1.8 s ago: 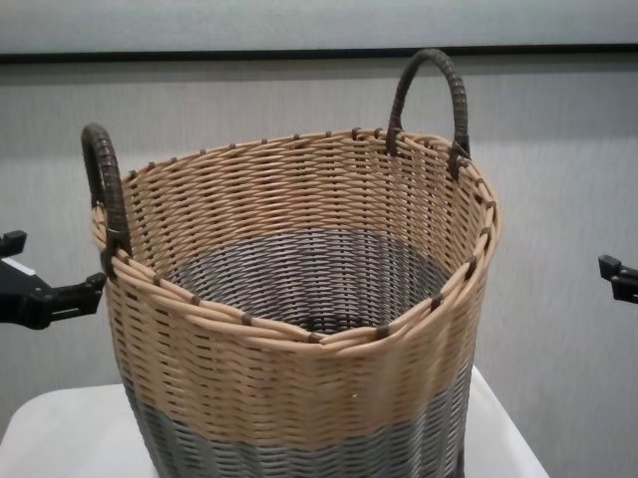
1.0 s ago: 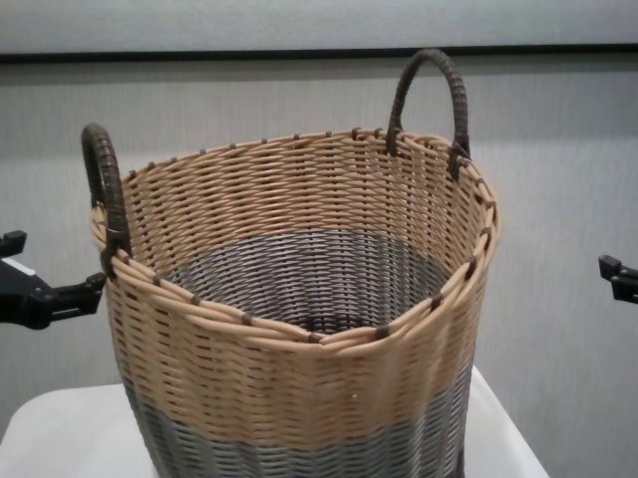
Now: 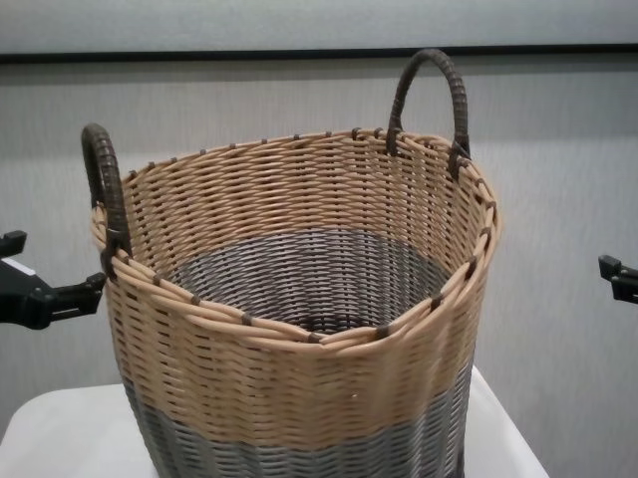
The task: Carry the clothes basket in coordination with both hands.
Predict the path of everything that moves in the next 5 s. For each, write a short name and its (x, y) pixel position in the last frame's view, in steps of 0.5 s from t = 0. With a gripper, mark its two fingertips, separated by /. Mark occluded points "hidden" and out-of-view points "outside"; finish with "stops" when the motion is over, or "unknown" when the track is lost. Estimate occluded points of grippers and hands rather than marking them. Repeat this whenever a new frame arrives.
robot's left gripper: (24, 215)/(99, 255) outside/(75, 246) outside/(36, 205) outside/(35, 154) outside/(60, 136) (11, 110)/(93, 129) (41, 114)/(122, 128) (80, 128)/(160, 143) (85, 143)/(165, 160) (67, 145)/(146, 161) (56, 142)/(134, 158)
robot's right gripper: (598, 262)/outside (601, 251)/outside (599, 202)/outside (594, 150)/outside (584, 122)/outside (569, 105)/outside (551, 91)/(622, 79) (525, 83)/(594, 72) (493, 80)/(561, 70) (472, 85)/(539, 74) (452, 88)/(517, 77)

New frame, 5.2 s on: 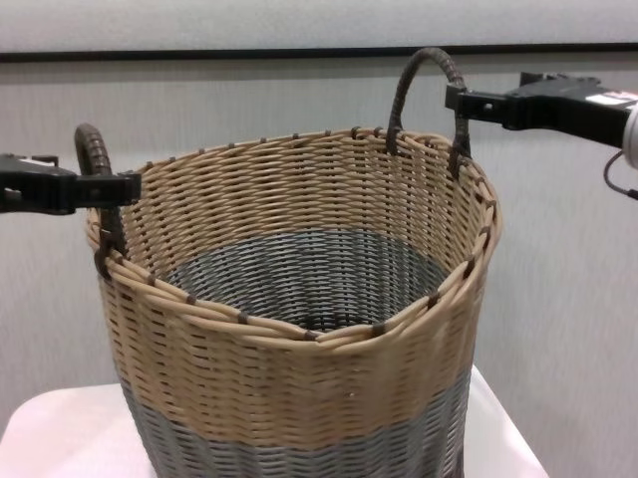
woven clothes basket: (292, 309) (285, 308) (281, 308) (281, 308) (281, 309) (281, 309) (281, 309) (280, 309) (276, 309) (271, 309) (265, 307)
robot's left gripper: (54, 141)/(131, 157) (44, 141)/(121, 157) (41, 146)/(118, 161) (44, 148)/(119, 161) (43, 147)/(119, 161) (43, 147)/(119, 161) (43, 147)/(119, 161) (45, 147)/(117, 161) (55, 149)/(109, 159) (66, 152)/(94, 157) (70, 153)/(85, 156)
robot's right gripper: (443, 89)/(507, 79) (421, 92)/(483, 80) (407, 92)/(467, 80) (403, 91)/(463, 79) (403, 91)/(463, 79) (403, 92)/(464, 80) (404, 93)/(464, 81) (406, 92)/(461, 81) (414, 90)/(451, 83) (427, 89)/(443, 85) (434, 88)/(440, 87)

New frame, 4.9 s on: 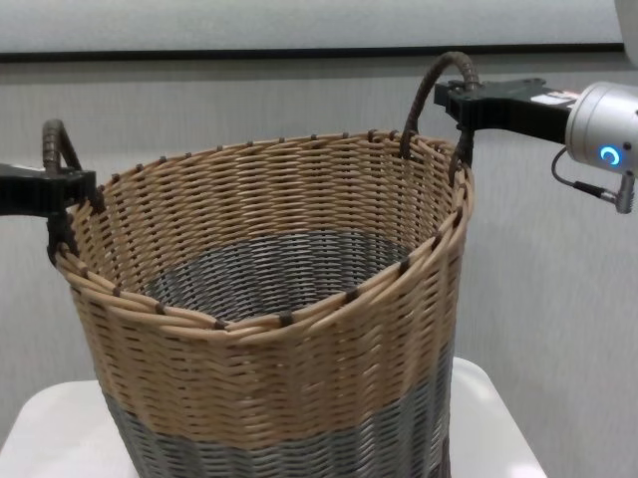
woven clothes basket: (266, 309) (258, 300) (250, 291) (243, 269) (237, 249) stops
robot's left gripper: (70, 153)/(86, 156) (68, 151)/(82, 154) (57, 123)/(72, 127) (42, 69)/(58, 75) (27, 40)/(42, 47) stops
robot's right gripper: (433, 88)/(441, 87) (434, 85)/(440, 83) (427, 68)/(433, 66) (428, 30)/(434, 28) (432, 2)/outside stops

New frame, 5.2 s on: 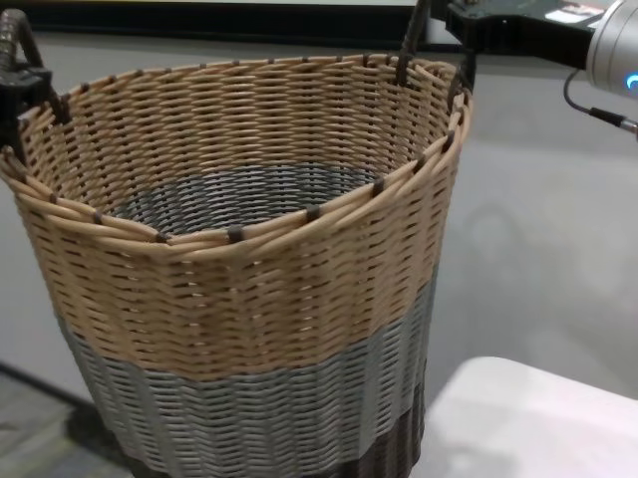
woven clothes basket: (238, 249) (238, 249) (238, 249) (237, 249) (237, 249) (238, 249) (239, 250) (235, 268) (222, 310) (210, 341) (204, 361)
robot's left gripper: (25, 41)/(41, 48) (25, 41)/(41, 48) (25, 41)/(41, 48) (25, 41)/(41, 48) (25, 41)/(41, 48) (25, 42)/(41, 48) (26, 43)/(41, 49) (28, 71)/(43, 77) (29, 126)/(44, 132) (27, 164)/(41, 171) (30, 189)/(44, 196)
robot's right gripper: outside outside outside outside outside outside outside (418, 25)/(425, 23) (392, 79)/(398, 77) (377, 121)/(383, 119) (370, 150)/(375, 148)

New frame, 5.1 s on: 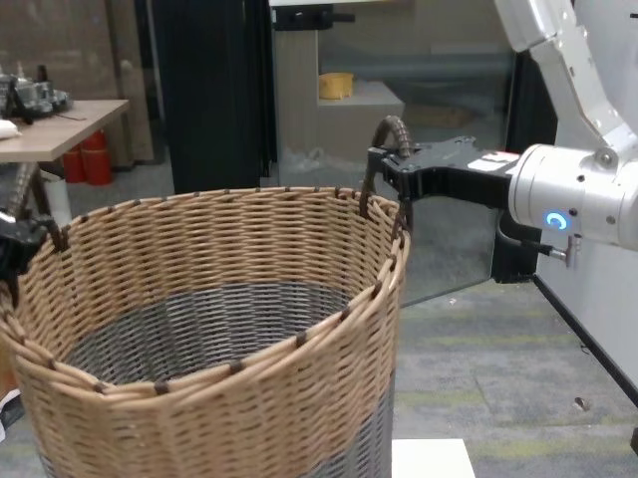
woven clothes basket: (202, 364) (206, 374) (208, 382) stops
robot's left gripper: (32, 194)/(46, 201) (42, 230)/(55, 237) (42, 242)/(56, 248) (43, 237)/(56, 244) (41, 234)/(59, 243) (32, 227)/(73, 248) (19, 220)/(86, 255) (11, 216)/(87, 254) (1, 191)/(80, 228) outside/(76, 143) outside/(78, 41)
robot's right gripper: (369, 155)/(374, 152) (366, 173)/(371, 170) (366, 175)/(371, 173) (367, 174)/(372, 171) (366, 173)/(372, 171) (358, 175)/(376, 168) (346, 179)/(384, 163) (340, 182)/(393, 160) (348, 169)/(403, 145) (361, 104)/(419, 83) outside

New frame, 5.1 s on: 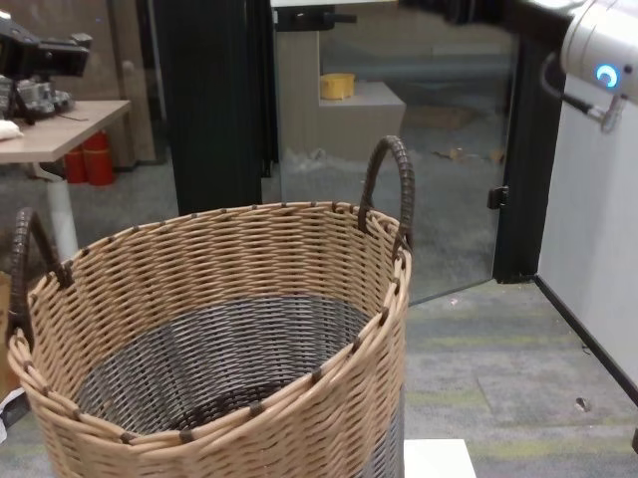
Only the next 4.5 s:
woven clothes basket: (211, 382) (211, 382) (162, 389) (62, 403) (19, 436) (3, 458) hidden hidden hidden hidden

